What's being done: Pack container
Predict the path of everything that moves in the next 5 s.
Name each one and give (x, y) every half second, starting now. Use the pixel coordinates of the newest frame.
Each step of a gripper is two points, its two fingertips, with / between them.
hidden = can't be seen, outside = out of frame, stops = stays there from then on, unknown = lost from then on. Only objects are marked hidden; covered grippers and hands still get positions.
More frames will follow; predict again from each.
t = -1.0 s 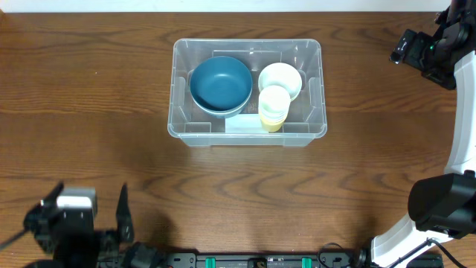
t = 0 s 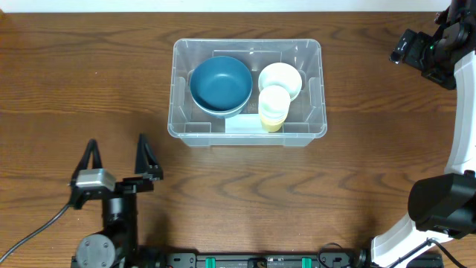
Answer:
robot's left gripper: (94, 140)/(140, 135) (109, 145)/(148, 139) (123, 155)/(159, 148) stops
robot's right gripper: (395, 55)/(432, 74) (395, 55)/(432, 74) (395, 55)/(432, 74) (395, 55)/(432, 74) (395, 55)/(432, 74) (360, 53)/(400, 67) (339, 17)/(385, 22) (360, 100)/(401, 105) (351, 139)/(387, 142) (346, 148)/(381, 151) (347, 148)/(384, 150)

